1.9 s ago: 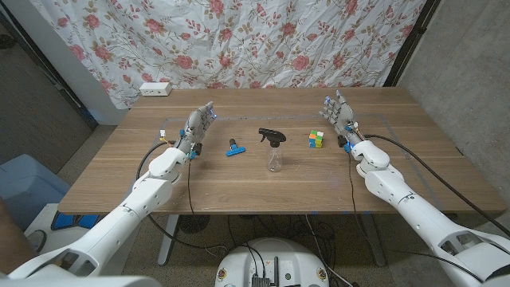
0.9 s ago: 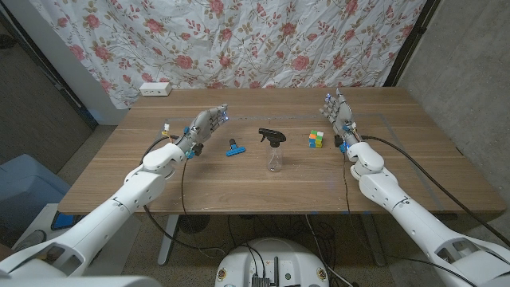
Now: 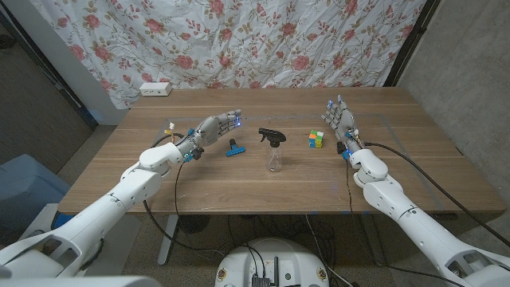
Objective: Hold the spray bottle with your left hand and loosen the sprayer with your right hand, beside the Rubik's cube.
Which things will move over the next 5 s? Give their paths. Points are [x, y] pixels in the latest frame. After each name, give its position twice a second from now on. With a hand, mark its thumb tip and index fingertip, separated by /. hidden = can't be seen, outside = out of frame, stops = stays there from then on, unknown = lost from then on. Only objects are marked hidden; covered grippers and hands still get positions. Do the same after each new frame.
left robot hand: [235, 117]/[241, 111] [241, 122]/[248, 115] [247, 128]/[254, 119] [253, 135]/[261, 124] [255, 139]/[262, 126] [257, 145]/[264, 131] [260, 152]/[267, 137] [265, 156]/[271, 140] [268, 158]/[275, 141] [271, 160]/[279, 143] [274, 161]/[283, 145]

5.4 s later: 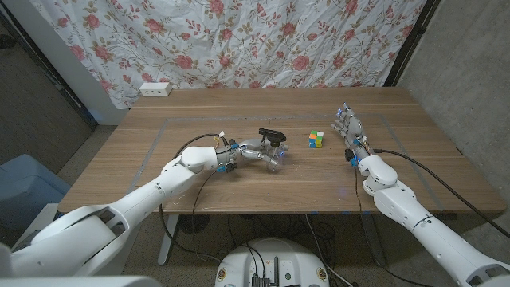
clear spray bottle with black sprayer: [273, 149] [273, 148] [272, 145] [271, 140] [271, 138] [270, 135] [269, 131] [270, 129] stops
left robot hand: [277, 163]/[287, 147] [277, 162]/[286, 147] [277, 161]/[285, 146] [276, 157]/[283, 142] [276, 153]/[282, 139] [276, 151]/[281, 136] [277, 149]/[281, 134] [278, 147]/[282, 132] [280, 146]/[283, 131] stops
right robot hand: [344, 112]/[345, 103] [345, 113]/[346, 104] [345, 114]/[347, 105] [344, 110]/[345, 101] [339, 104]/[339, 95] [331, 97]/[330, 89] [324, 91]/[322, 85] [316, 87]/[318, 81] [312, 87]/[313, 80] [304, 94]/[306, 81] [295, 101]/[296, 84]

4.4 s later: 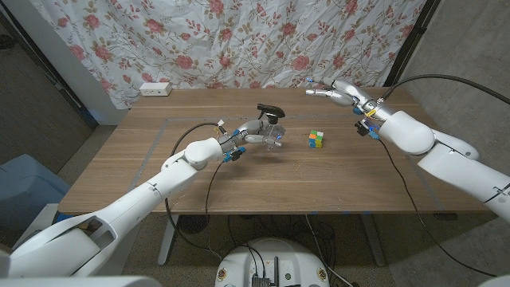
right robot hand: [306, 92]/[308, 81] [296, 100]/[297, 83] [289, 106]/[289, 88] [283, 112]/[282, 93] [280, 116]/[278, 97] [281, 118]/[276, 100] [283, 118]/[275, 102] [284, 117]/[276, 104] stops

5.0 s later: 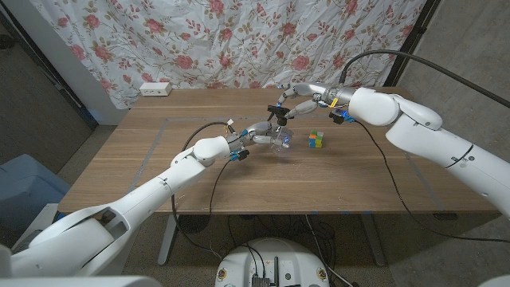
right robot hand: [285, 116]/[277, 106] [287, 114]/[279, 108] [290, 110]/[280, 110] [292, 109]/[283, 110] [295, 106]/[284, 104] [294, 104]/[286, 98] [293, 103]/[289, 93] [291, 103]/[291, 92] [289, 107]/[292, 97] [288, 112]/[292, 100] [287, 116]/[289, 105]

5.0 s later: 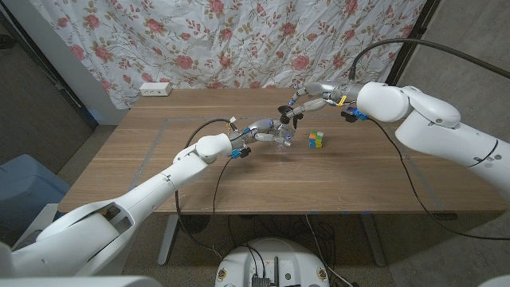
right robot hand: [287, 116]/[289, 104] [289, 118]/[288, 106] [292, 118]/[288, 106] [294, 116]/[289, 106] [297, 114]/[290, 107] [298, 112]/[289, 108] [299, 110]/[288, 108] [296, 108]/[287, 108] [296, 107]/[285, 103] [297, 105]/[286, 97] [296, 100]/[291, 93]

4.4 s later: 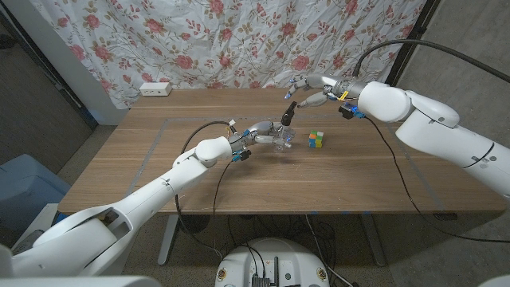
clear spray bottle with black sprayer: [284, 128] [283, 126] [282, 124] [281, 122] stops
left robot hand: [291, 147]/[294, 133] [291, 144]/[293, 131] [290, 142]/[292, 128] [290, 139]/[290, 126] [290, 137]/[289, 124] stops
right robot hand: [297, 106]/[285, 98] [296, 101]/[290, 94] [295, 96]/[295, 90] [293, 93]/[297, 88] [289, 92]/[296, 88] [285, 91]/[295, 89] [281, 92]/[292, 90] [275, 94]/[286, 91] [271, 96]/[283, 92] [271, 100]/[282, 94] [274, 103]/[281, 96]

